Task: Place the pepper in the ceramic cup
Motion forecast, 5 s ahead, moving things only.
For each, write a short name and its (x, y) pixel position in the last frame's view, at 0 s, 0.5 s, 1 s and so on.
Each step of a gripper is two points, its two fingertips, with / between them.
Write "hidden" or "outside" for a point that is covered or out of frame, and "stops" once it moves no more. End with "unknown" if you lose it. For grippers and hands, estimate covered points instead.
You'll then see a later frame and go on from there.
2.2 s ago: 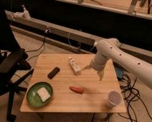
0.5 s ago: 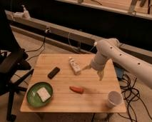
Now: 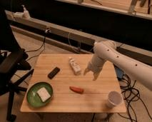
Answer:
robot's right gripper: (94, 81)/(85, 75) (95, 81)/(86, 75) (95, 81)/(80, 74) (91, 79)/(75, 79) (87, 80)/(78, 80) (86, 81)/(77, 82) (88, 80)/(76, 80) (89, 83)/(74, 83) (87, 84)/(75, 86) (85, 85)/(77, 86) (83, 85)/(71, 86)

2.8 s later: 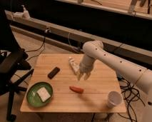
robot's right gripper: (86, 80)/(77, 80) (89, 81)/(74, 82) (89, 85)/(74, 86) (85, 85)/(77, 85) (84, 85)/(76, 86) (84, 85)/(70, 87) (84, 91)/(70, 94) (82, 94)/(73, 96) (81, 95)/(72, 97) (81, 94)/(72, 95) (78, 94)/(76, 94)

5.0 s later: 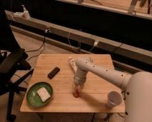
red pepper: (76, 92) (80, 92) (84, 92) (88, 92) (92, 92) (96, 92) (100, 93) (104, 93) (108, 93) (112, 93) (115, 93)
robot's right gripper: (78, 94)/(76, 94) (78, 94)/(77, 94) (80, 86)/(79, 86) (91, 76)/(90, 76) (100, 74)/(94, 73) (105, 76)/(99, 75) (106, 76)/(100, 75) (110, 77)/(104, 76) (108, 76)/(106, 76) (113, 85)/(112, 85) (120, 98)/(114, 96)

